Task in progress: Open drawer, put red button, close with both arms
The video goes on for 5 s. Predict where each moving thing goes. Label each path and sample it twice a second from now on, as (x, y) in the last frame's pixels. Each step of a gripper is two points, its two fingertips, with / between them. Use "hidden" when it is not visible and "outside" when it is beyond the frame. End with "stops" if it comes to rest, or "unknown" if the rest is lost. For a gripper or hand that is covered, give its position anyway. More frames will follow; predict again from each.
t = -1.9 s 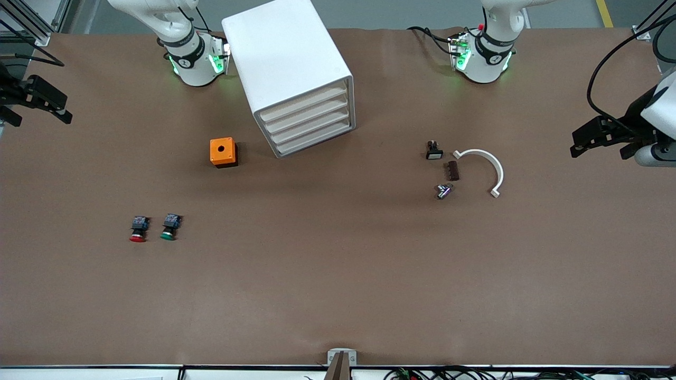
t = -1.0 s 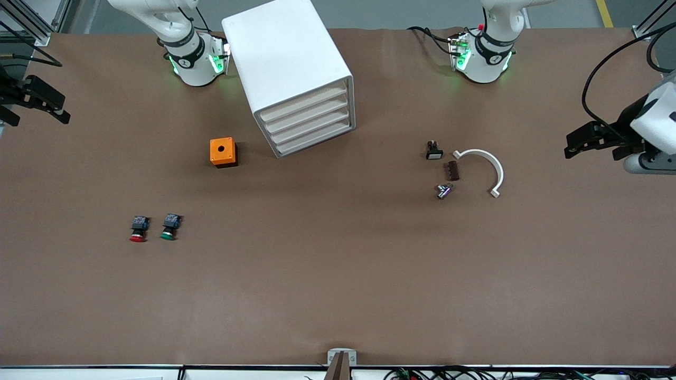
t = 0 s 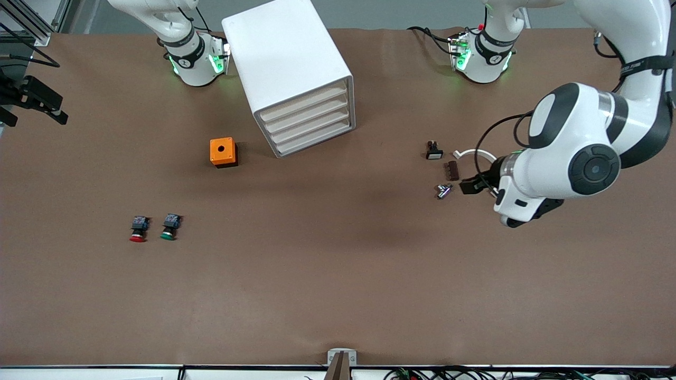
white cabinet drawer: (296, 90) (296, 90) (296, 90) (296, 90) (296, 90) (296, 90) (296, 90) (296, 90) (296, 90) (297, 92) (302, 103)
robot's left gripper: (467, 183)/(498, 168) (423, 177)/(448, 154) (384, 169)/(400, 141) (365, 157)/(371, 130) (353, 145)/(355, 122) (338, 128)/(340, 113) (327, 115)/(329, 100) (326, 108)/(327, 97) (324, 98)/(325, 93) (325, 98)/(325, 96) (334, 114)/(334, 111)
robot's right gripper: (18, 123)/(64, 121) (15, 126)/(61, 125) (40, 165)/(81, 165) (47, 188)/(84, 191) (91, 205)/(122, 207) (112, 213)/(140, 216) (120, 219)/(147, 221) (124, 221)/(150, 223) (125, 222)/(152, 224) (136, 224)/(147, 225) (132, 226)/(144, 226)

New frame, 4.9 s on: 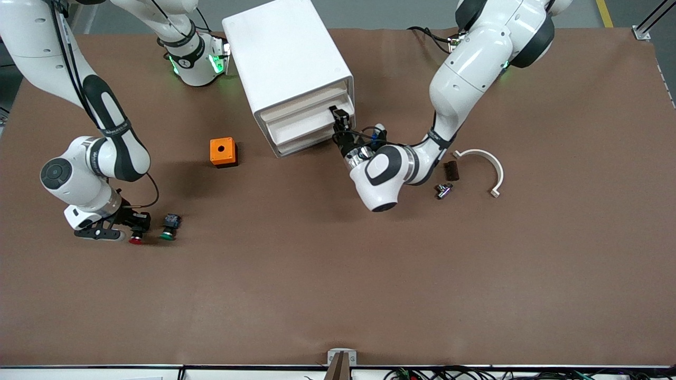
red push button: (138, 230) (122, 222) (128, 209) (178, 188) (229, 167) (280, 146) (308, 137) (324, 133) (327, 134) stops
white cabinet drawer: (300, 99) (307, 112) (314, 125) (315, 129) (317, 133) stops
robot's left gripper: (331, 109)/(331, 106) (341, 126)/(341, 123) (348, 139)/(348, 136) (351, 150)/(351, 146) (353, 157)/(353, 152) (353, 167)/(356, 149) (354, 174)/(364, 149) (367, 187)/(385, 161) (379, 196)/(401, 175) (394, 214)/(419, 197) (399, 224)/(426, 207)
robot's right gripper: (134, 226)/(146, 226) (117, 220)/(129, 221) (128, 196)/(141, 200) (176, 174)/(189, 181) (236, 153)/(248, 161) (283, 136)/(294, 144) (310, 127)/(320, 135) (324, 124)/(334, 132) (329, 124)/(338, 132) (329, 127)/(338, 136) (320, 125)/(343, 142)

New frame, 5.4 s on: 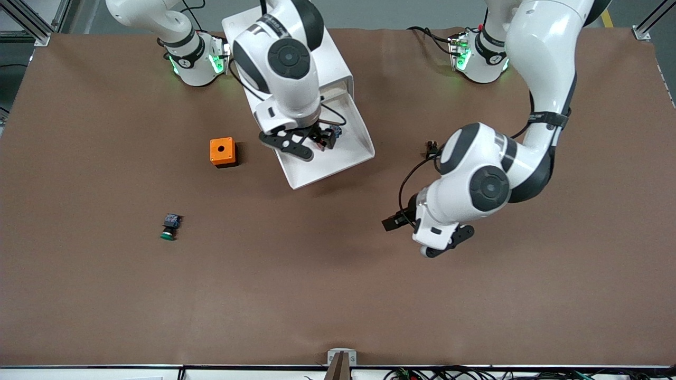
white cabinet drawer: (319, 137) (319, 137) (319, 137) (319, 137) (317, 134) (312, 125) (307, 115) (302, 103) (296, 91) stops
robot's left gripper: (388, 223)/(416, 208) (366, 212)/(394, 198) (345, 194)/(372, 180) (334, 188)/(362, 175) (327, 180)/(354, 168) (321, 175)/(348, 164) (312, 162)/(339, 151) (303, 149)/(329, 137) (297, 139)/(322, 126) stops
robot's right gripper: (293, 135)/(323, 147) (240, 159)/(276, 164) (141, 168)/(180, 168) (62, 166)/(103, 161) (51, 164)/(92, 160) stops

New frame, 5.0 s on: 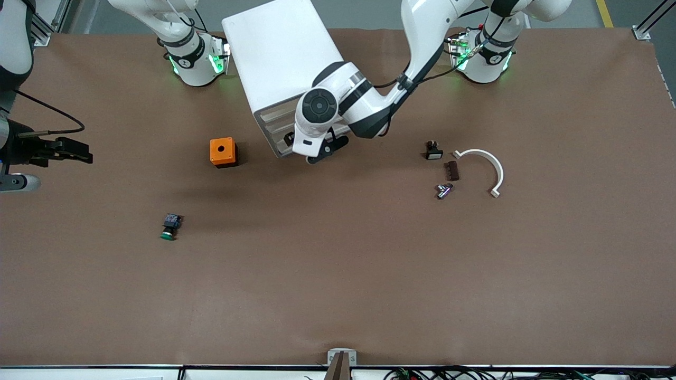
robot's left gripper: (294, 139)/(318, 125) (312, 167)/(338, 153) (342, 183)/(370, 170) (417, 172)/(449, 164) (495, 159)/(530, 154) (533, 153)/(572, 149) (572, 144)/(613, 143) (570, 141)/(611, 141) (572, 146)/(616, 147) (574, 146)/(618, 147) (568, 146)/(612, 146)
robot's right gripper: (49, 162)/(90, 159) (37, 161)/(80, 158) (25, 137)/(70, 137) (19, 133)/(64, 131) (25, 125)/(70, 121) (31, 122)/(75, 117) (31, 122)/(74, 118) (30, 120)/(71, 119) (29, 122)/(70, 121) (29, 123)/(70, 122) (26, 127)/(68, 125)

